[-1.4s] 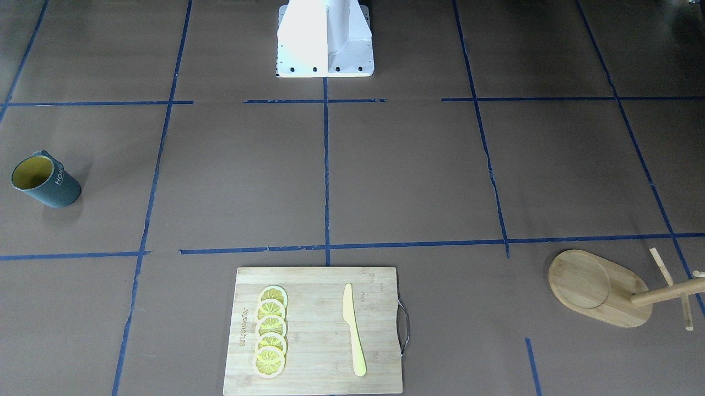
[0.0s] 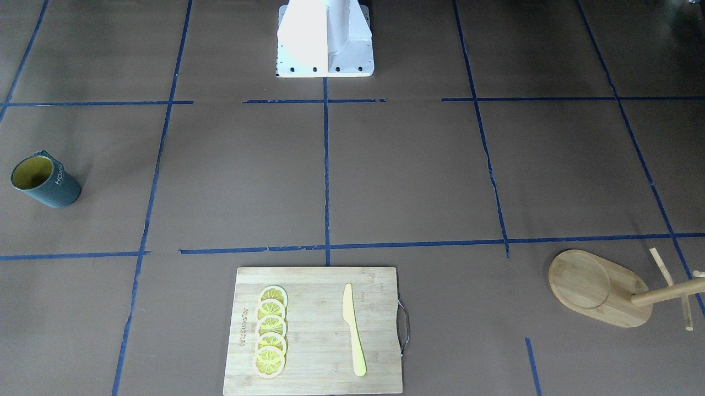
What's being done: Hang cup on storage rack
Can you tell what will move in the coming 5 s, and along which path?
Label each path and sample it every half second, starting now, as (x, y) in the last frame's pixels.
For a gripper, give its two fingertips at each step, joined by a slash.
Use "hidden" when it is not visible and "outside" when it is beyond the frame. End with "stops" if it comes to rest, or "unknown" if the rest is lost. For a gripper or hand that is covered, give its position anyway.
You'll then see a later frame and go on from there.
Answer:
blue mug with yellow interior: (47, 180) (47, 180) (47, 180) (47, 180) (47, 180) (60, 181) (76, 182) (122, 183) (221, 183) (274, 172) (328, 161)
robot's right gripper: outside (11, 164)/outside (24, 169)/outside (33, 179)/outside (50, 181)/(13, 199) (44, 189)/(36, 192) (49, 189)/(46, 190) (107, 192)/(105, 193) (221, 180)/(219, 179) (292, 159)/(290, 158) (315, 155)/(313, 154)

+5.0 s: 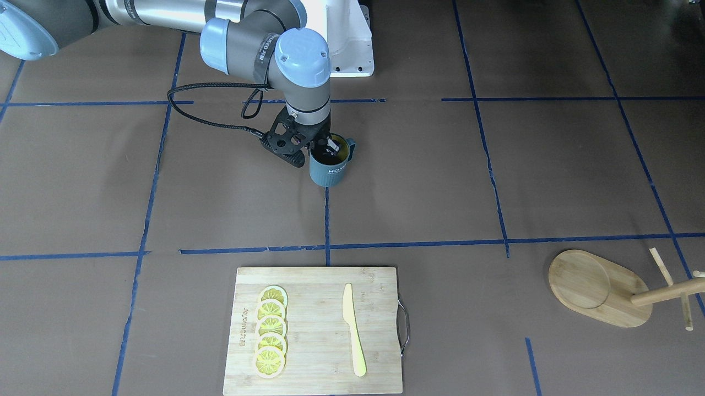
robot's left gripper: outside outside outside outside outside outside outside outside outside/(675, 146) (605, 172)/(569, 142) (476, 176)/(446, 146)
robot's right gripper: (315, 155)/(313, 154) (316, 162)/(308, 157) (327, 166)/(298, 152) (303, 148)/(263, 136) (179, 175)/(130, 174) (29, 195)/outside outside outside stops

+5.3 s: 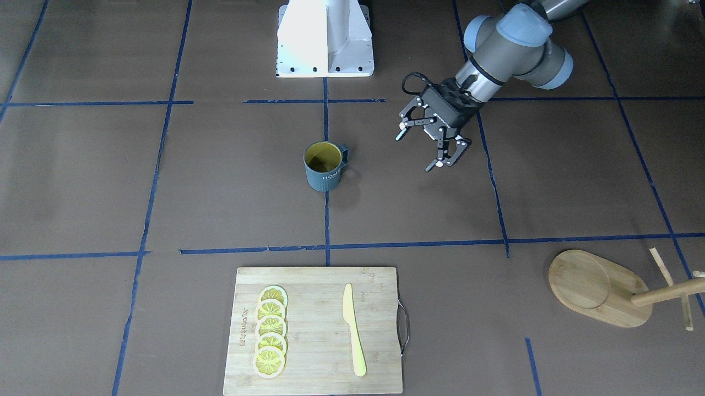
blue mug with yellow interior: (325, 166) (325, 166) (325, 166) (324, 167) (323, 168) (322, 169) (319, 168) (322, 171) (341, 183) (396, 204) (470, 230)
robot's left gripper: (424, 169)/(397, 141) (378, 155)/(353, 132) (364, 159)/(340, 137) (356, 165)/(331, 143) (359, 175)/(334, 154) (352, 177)/(331, 159) (342, 172)/(334, 165) (334, 166)/(327, 161) (344, 173)/(337, 167) (394, 196)/(387, 192) (458, 212)/(453, 210)

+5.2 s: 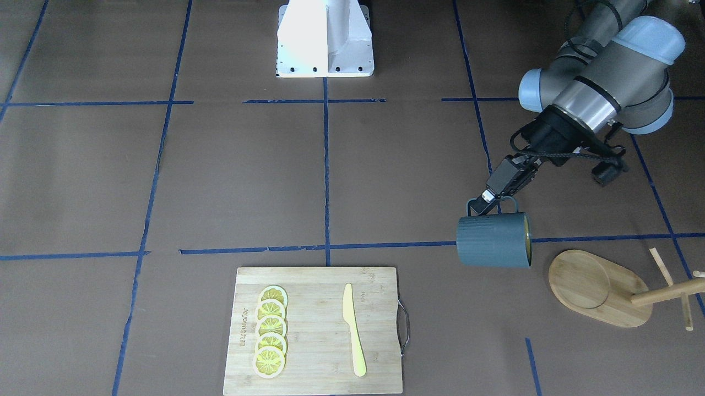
blue mug with yellow interior: (493, 238) (549, 246) (604, 254) (634, 258) (655, 260) (668, 261) (674, 261) (678, 262) (680, 266) stops
robot's left gripper: (474, 212)/(471, 211) (517, 216)/(520, 218) (577, 225)/(586, 228) (613, 228)/(625, 232) (638, 230)/(652, 234) (653, 228)/(667, 232) (665, 228)/(679, 232) (670, 231)/(684, 235) (674, 237)/(687, 241) (668, 238)/(691, 245) (654, 227)/outside

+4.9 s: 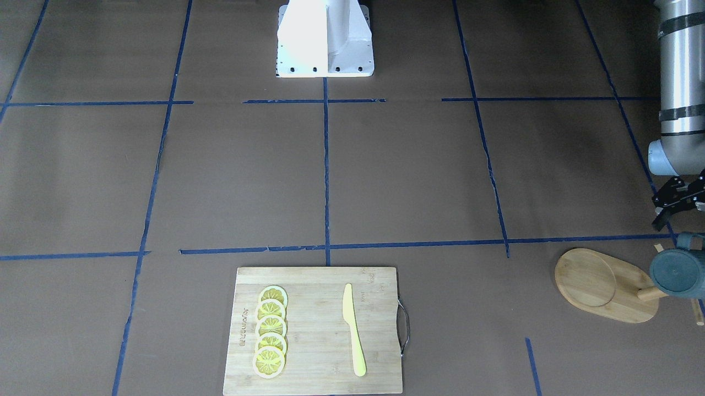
robot's left gripper: (656, 229)/outside (659, 210)/outside (677, 187)/outside (693, 185)/(696, 174) (697, 190)/(686, 171) (703, 197)/(685, 176) outside/(695, 188) outside outside outside outside

